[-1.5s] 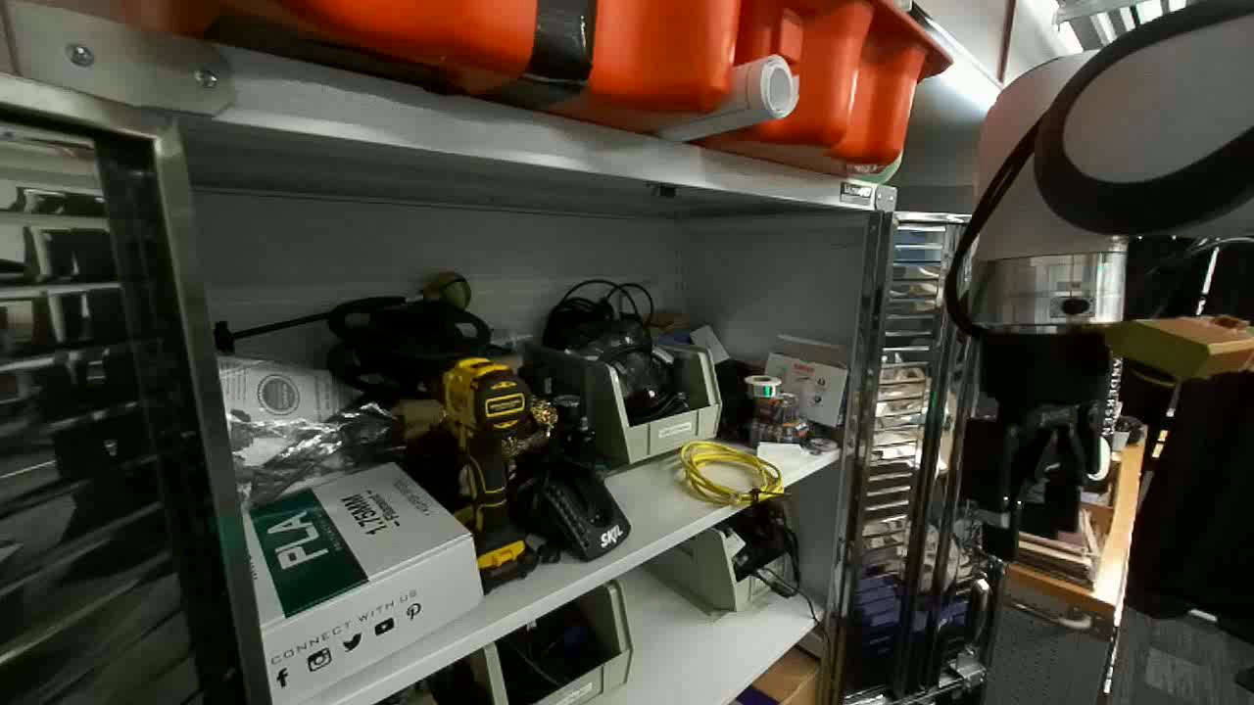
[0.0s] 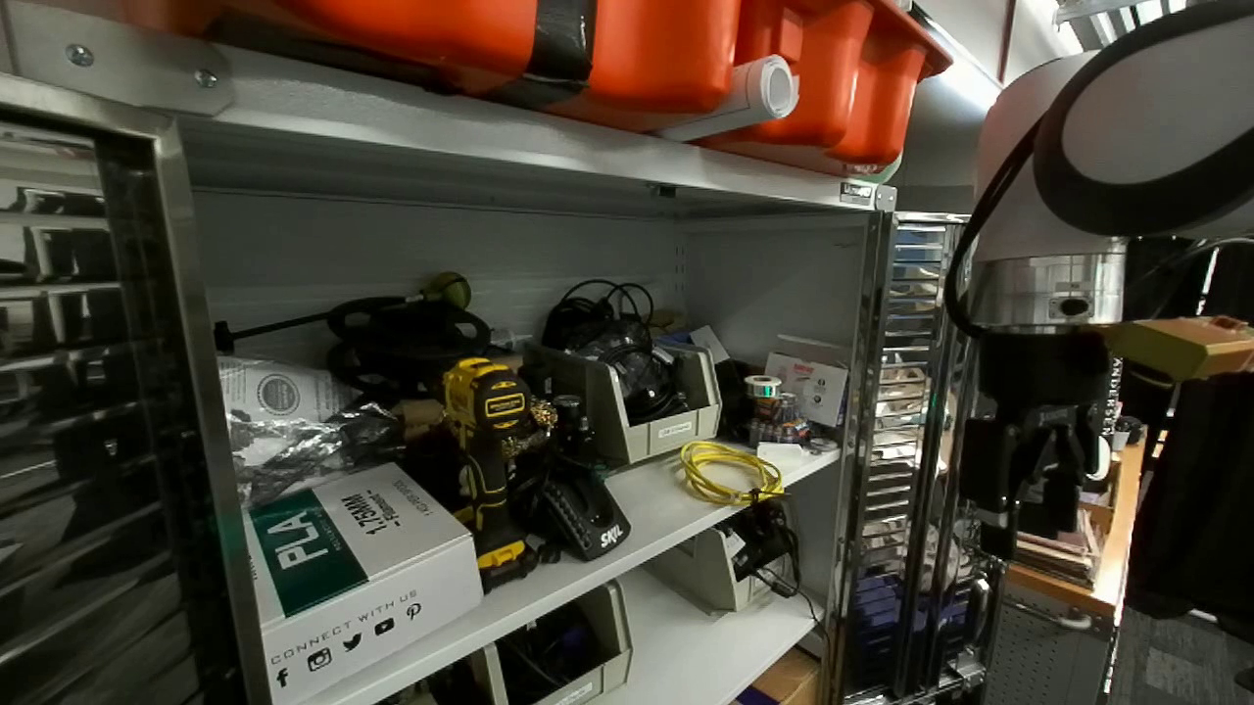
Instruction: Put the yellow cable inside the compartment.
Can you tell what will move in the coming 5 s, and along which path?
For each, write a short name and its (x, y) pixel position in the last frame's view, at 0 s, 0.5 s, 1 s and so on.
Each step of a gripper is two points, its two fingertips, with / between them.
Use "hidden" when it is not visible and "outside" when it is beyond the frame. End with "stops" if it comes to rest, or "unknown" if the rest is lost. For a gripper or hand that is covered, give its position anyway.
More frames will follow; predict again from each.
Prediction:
coiled yellow cable: (729, 474) (729, 474) (729, 474) (729, 474) (729, 474) (729, 474) (729, 474) (731, 475) (734, 478) (741, 487) (767, 510)
gripper: (1056, 527)/(1000, 554) (1006, 519)/(951, 545) (947, 517)/(891, 535) (884, 485)/(828, 484) (841, 471)/(789, 459) (817, 469)/(766, 456) (801, 475)/(750, 466) (785, 488)/(754, 484) (778, 489)/(767, 488) (782, 493)/(770, 492) (808, 525)/(797, 525)

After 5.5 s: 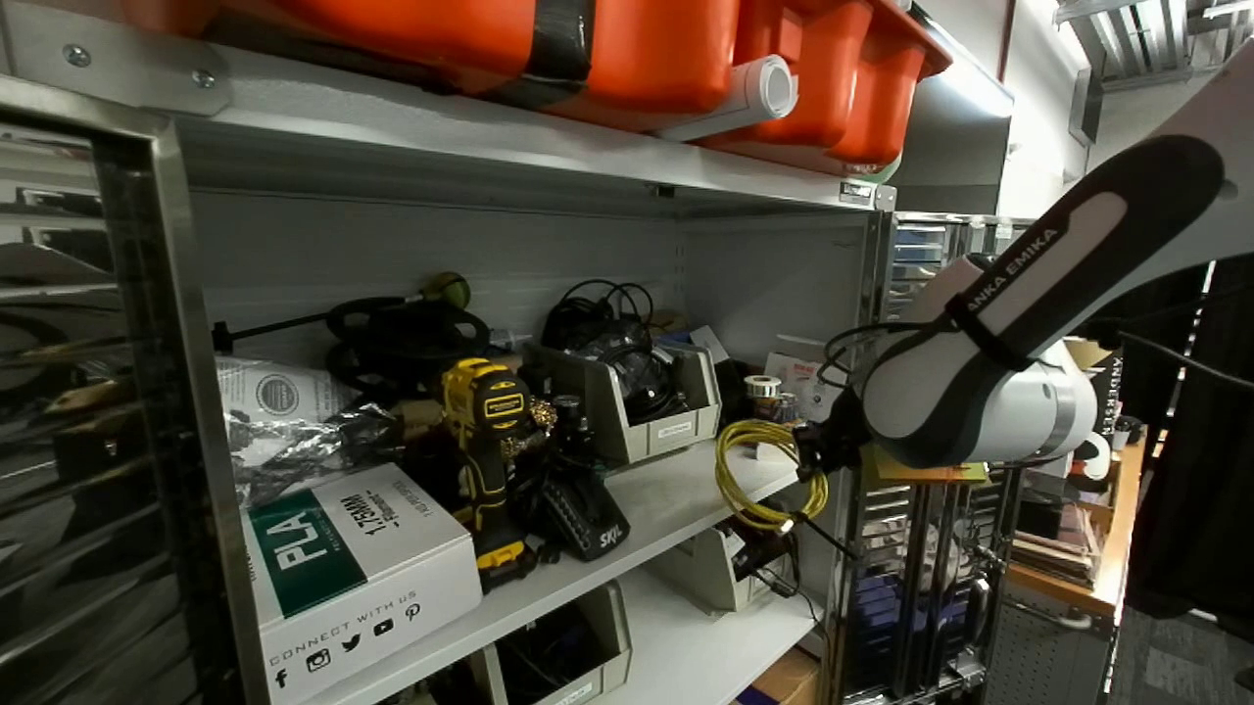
coiled yellow cable: (770, 476) (755, 413) (733, 356) (707, 337) (673, 344) (659, 353) (649, 368) (649, 381) stops
gripper: (810, 477)/(800, 477) (793, 418)/(783, 418) (773, 360)/(763, 359) (743, 344)/(734, 343) (708, 349)/(699, 348) (695, 354)/(686, 354) (685, 364)/(666, 363) (697, 369)/(652, 368) (736, 404)/(687, 407) (769, 447)/(720, 457) (837, 530)/(790, 552)

